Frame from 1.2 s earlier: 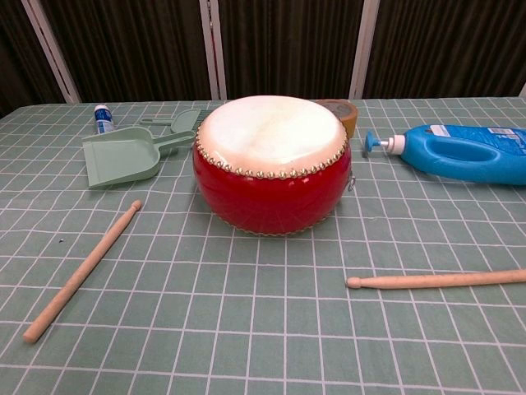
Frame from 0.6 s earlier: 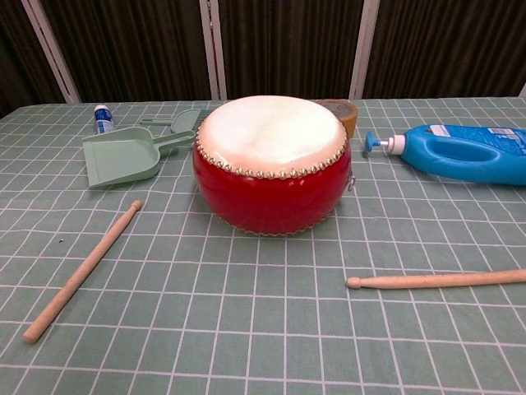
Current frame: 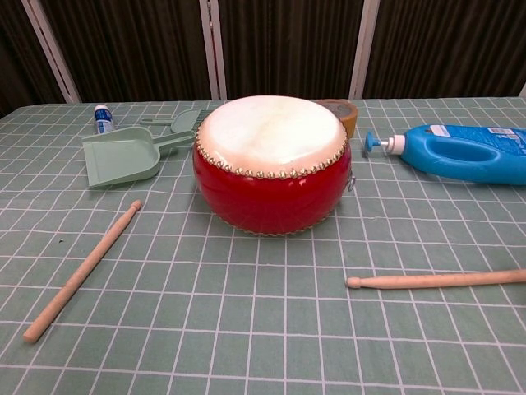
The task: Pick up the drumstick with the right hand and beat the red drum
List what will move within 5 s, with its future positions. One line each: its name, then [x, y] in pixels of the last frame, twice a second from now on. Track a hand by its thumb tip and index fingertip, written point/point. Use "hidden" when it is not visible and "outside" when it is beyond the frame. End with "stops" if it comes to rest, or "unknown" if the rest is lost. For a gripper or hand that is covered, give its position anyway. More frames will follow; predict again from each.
wooden drumstick: [441, 280] [441, 280] [441, 280] [441, 280] [441, 280] [440, 279] [439, 225] [451, 118] [445, 53] [434, 0] [383, 135]
right robot hand: outside [522, 276]/[509, 247] [494, 286]/[482, 259] [486, 284]/[479, 264] [482, 286]/[478, 274] [482, 286]/[481, 273] [489, 231]/[486, 217] [505, 136]/[516, 118] [479, 71]/[492, 54] [442, 15]/[454, 0] [421, 151]/[420, 137]

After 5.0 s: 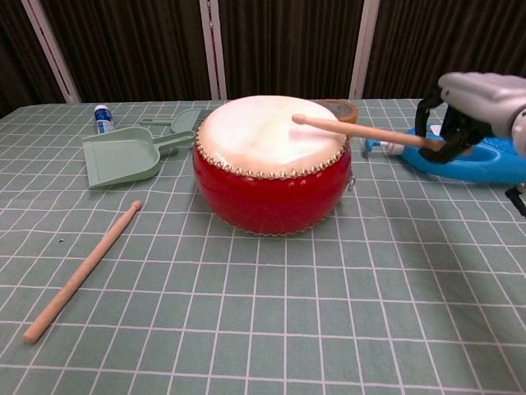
wooden drumstick: [383, 135] [364, 114] [408, 17] [416, 0] [392, 106] [386, 130] [415, 148] [464, 205] [473, 250] [474, 252] [472, 248]
right robot hand: [421, 151]/[420, 137] [403, 123]/[404, 109] [425, 48]/[435, 30] [421, 20]/[433, 3] [417, 112]/[417, 99] [425, 132]/[424, 120] [462, 151]/[463, 137] [516, 211]/[516, 197] [524, 255]/[524, 240] [524, 238]/[518, 208] [524, 210]/[507, 158]

